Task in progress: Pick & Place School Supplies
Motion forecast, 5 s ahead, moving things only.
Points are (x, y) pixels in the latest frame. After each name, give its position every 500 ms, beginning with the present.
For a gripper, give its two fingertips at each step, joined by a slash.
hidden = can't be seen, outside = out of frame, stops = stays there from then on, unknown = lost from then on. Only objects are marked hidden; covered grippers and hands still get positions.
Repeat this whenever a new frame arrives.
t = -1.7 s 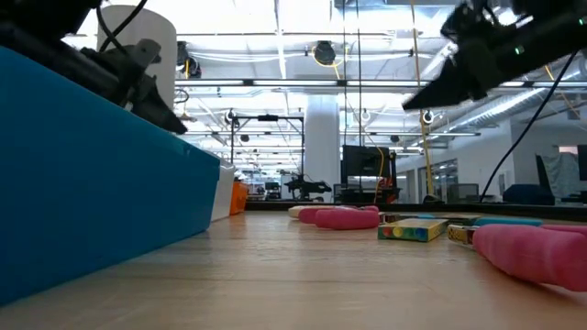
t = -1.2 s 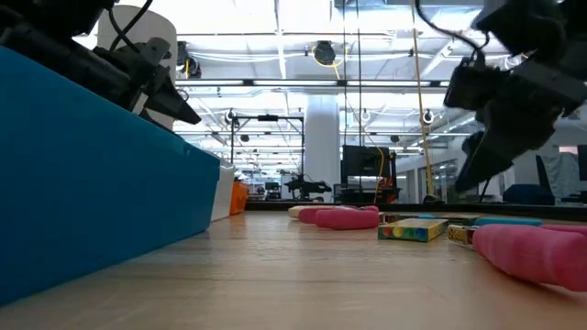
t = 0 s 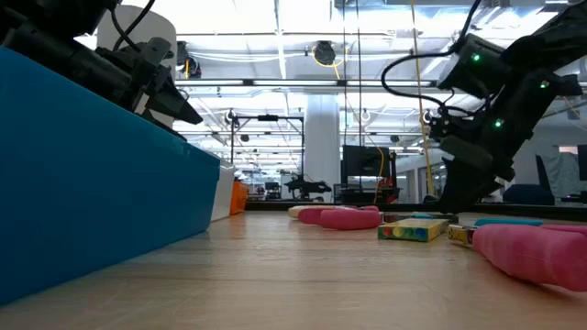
yellow crayon box: (426, 218) (416, 213) (406, 208) (403, 208) (422, 202) (393, 137) (368, 101) (362, 98) (362, 97) (350, 85) (310, 60)
cream-handled scissors: (321, 212) (316, 212) (310, 212) stops
robot's left gripper: (188, 140)/(202, 122) (189, 139)/(203, 120) (189, 138)/(203, 120) (189, 139)/(203, 120) (193, 133)/(206, 113) (216, 92)/(223, 67) (279, 87)/(288, 67) (335, 93)/(347, 74) (348, 97)/(356, 81) (354, 80)/(354, 79) (298, 45)/(298, 45)
robot's right gripper: (439, 206)/(450, 208) (395, 204)/(402, 209) (438, 240)/(440, 233) (445, 242)/(446, 239) (432, 217)/(432, 217) (389, 137)/(389, 138) (364, 106)/(363, 108) (362, 102)/(361, 104) (363, 104)/(362, 106) (364, 104)/(362, 108) (379, 101)/(374, 114)

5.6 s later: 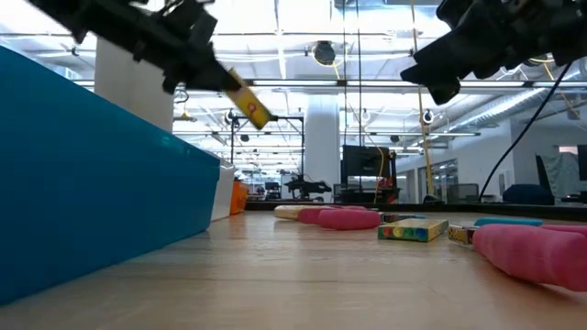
yellow crayon box: (243, 98) (228, 107) (217, 116) (211, 130) (207, 148) (205, 156) hidden hidden hidden hidden hidden
robot's left gripper: (240, 90)/(241, 90) (219, 101)/(220, 100) (216, 106)/(216, 105) (207, 120)/(208, 119) (210, 145)/(211, 144) (209, 155)/(211, 154) (207, 156)/(212, 154) (219, 150)/(223, 148) (226, 103)/(230, 100) (224, 106)/(233, 94) (222, 110)/(232, 97)
robot's right gripper: (415, 55)/(404, 71) (429, 64)/(417, 78) (442, 69)/(433, 81) (440, 67)/(432, 78) (440, 67)/(432, 79) (440, 67)/(432, 79) (440, 68)/(432, 79) (440, 68)/(432, 79) (441, 87)/(433, 97) (470, 116)/(462, 128) (516, 213)/(512, 213)

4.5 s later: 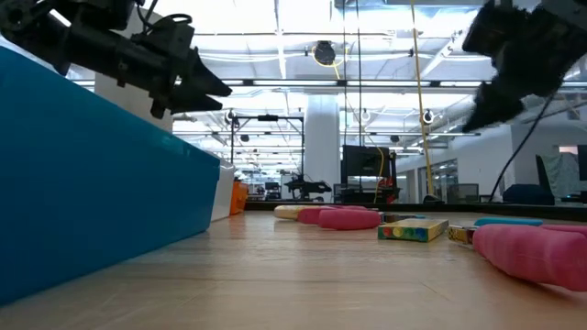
teal eraser: (509, 223) (509, 223) (502, 223) (492, 222) (488, 222) (475, 209) (442, 173) (404, 133) (381, 109) stops
robot's left gripper: (224, 106)/(233, 94) (222, 110)/(232, 97) (222, 110)/(232, 97) (222, 110)/(232, 97) (222, 110)/(232, 97) (223, 109)/(232, 94) (242, 108)/(251, 84) (333, 88)/(346, 57) (354, 107)/(371, 79) (356, 117)/(374, 91) (358, 114)/(375, 87)
robot's right gripper: (470, 116)/(462, 128) (516, 213)/(512, 213) (513, 223)/(509, 223) (515, 235)/(518, 233) (500, 229)/(503, 227) (487, 214)/(487, 213) (400, 127)/(399, 127) (385, 109)/(385, 108) stops

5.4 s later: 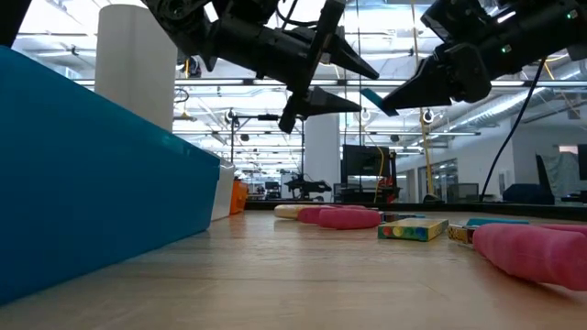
teal eraser: (379, 102) (379, 102) (379, 102) (375, 86) (288, 56) (182, 25) hidden hidden hidden hidden hidden
robot's left gripper: (362, 108)/(377, 80) (365, 104)/(380, 75) (370, 93)/(374, 86) (370, 81)/(371, 81) (326, 22)/(326, 22) (188, 9)/(188, 9) (61, 111)/(61, 111) (65, 148)/(62, 142) (87, 151)/(70, 116) (219, 11)/outside (209, 38)/outside
robot's right gripper: (382, 103)/(382, 102) (382, 102)/(382, 102) (382, 102)/(382, 102) (382, 100)/(382, 100) (393, 76)/(393, 84) (407, 59)/(405, 71) (408, 62)/(406, 76) (407, 60)/(405, 73) (405, 53)/(404, 70) (407, 84)/(406, 101) (399, 103)/(399, 110)

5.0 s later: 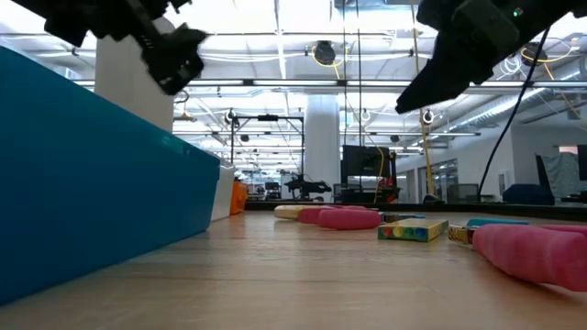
white plastic bin: (191, 188) (191, 188) (191, 188) (191, 188) (191, 188) (191, 188) (191, 188) (183, 187) (174, 187) hidden hidden
robot's left gripper: (201, 35)/outside outside (202, 39)/(175, 1) (195, 61)/(168, 26) (193, 64)/(164, 31) (140, 113)/(108, 82) (91, 194)/(14, 195) (71, 230)/outside (45, 230)/(13, 232) (66, 211)/(41, 211) (124, 112)/(106, 107)
robot's right gripper: (399, 100)/(398, 107) (394, 67)/(398, 69) (385, 84)/(392, 80) (369, 82)/(375, 82) (367, 81)/(373, 83) (368, 88)/(375, 90) (366, 85)/(370, 89) (366, 81)/(369, 86) stops

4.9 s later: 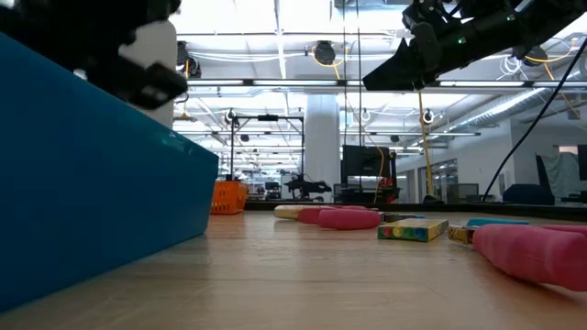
robot's left gripper: (94, 157)/(72, 153) (167, 62)/(164, 58) (146, 151)/(148, 150) (149, 163)/(151, 161) (126, 153)/(135, 152) (63, 135)/(83, 142) (84, 159)/(100, 171) (124, 160)/(135, 170) (162, 82)/(176, 74) (201, 45)/(208, 32) (201, 51)/(209, 41)
robot's right gripper: (366, 79)/(369, 85) (366, 79)/(369, 85) (366, 79)/(369, 85) (366, 79)/(369, 85) (366, 79)/(369, 85) (366, 80)/(369, 86) (366, 80)/(369, 86) (366, 80)/(369, 86) (417, 112)/(418, 119) (488, 190)/(502, 194) (498, 218)/(518, 221)

